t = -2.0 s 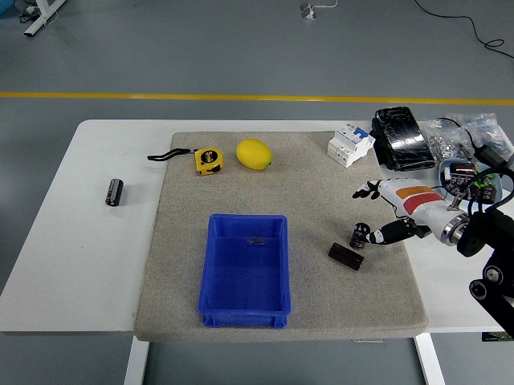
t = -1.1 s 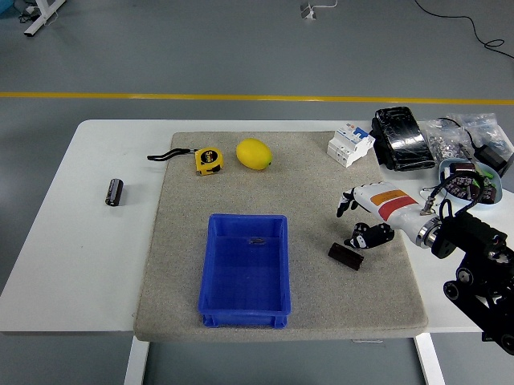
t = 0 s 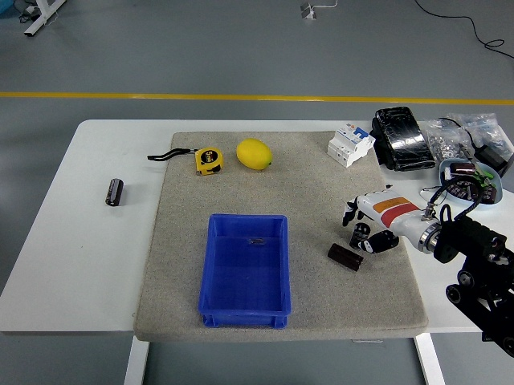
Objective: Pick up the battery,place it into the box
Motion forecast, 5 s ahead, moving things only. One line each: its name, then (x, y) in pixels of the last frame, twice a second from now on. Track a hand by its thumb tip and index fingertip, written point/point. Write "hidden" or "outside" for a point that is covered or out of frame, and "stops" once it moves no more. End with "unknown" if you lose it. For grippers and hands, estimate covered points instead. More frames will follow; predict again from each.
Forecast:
black cylindrical battery: (360, 236) (360, 236) (361, 234) (359, 232) (341, 214) (282, 230) (253, 269) (259, 287) (263, 285) stops
five-fingered robot hand: (356, 245)/(345, 225) (360, 244)/(349, 226) (362, 240)/(351, 226) (361, 237)/(351, 225) (345, 221)/(333, 209) (288, 235)/(274, 224) (260, 270)/(238, 258) (276, 272)/(228, 222) (323, 261)/(282, 212) (362, 278)/(318, 242) (361, 278)/(315, 247)

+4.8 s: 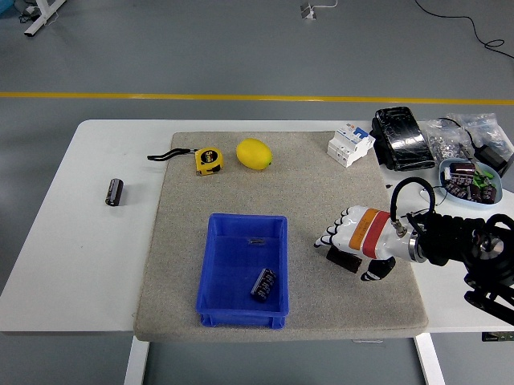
dark brown cylindrical battery: (345, 259) (345, 259) (345, 259) (345, 259) (345, 259) (343, 255) (321, 242) (269, 243) (241, 274) (232, 278) (231, 279)
five-fingered robot hand: (361, 278)/(315, 245) (360, 278)/(315, 249) (360, 275)/(317, 249) (360, 273)/(321, 249) (360, 269)/(325, 249) (357, 263)/(323, 246) (338, 251)/(302, 232) (289, 250)/(248, 232) (279, 265)/(221, 236) (288, 233)/(234, 192) (344, 195)/(323, 138)

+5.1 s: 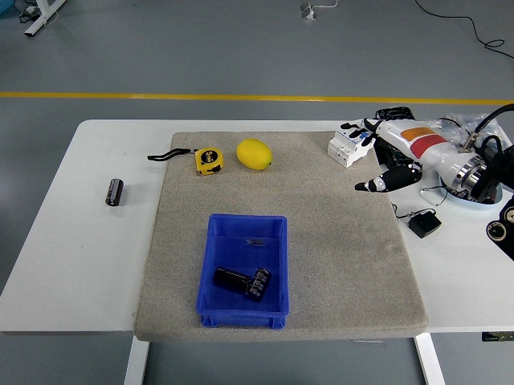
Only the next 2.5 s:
five-fingered robot hand: (355, 187)/(341, 127) (447, 159)/(416, 134) (488, 185)/(473, 170) (491, 188)/(474, 168) (492, 189)/(473, 166) (491, 189)/(471, 164)

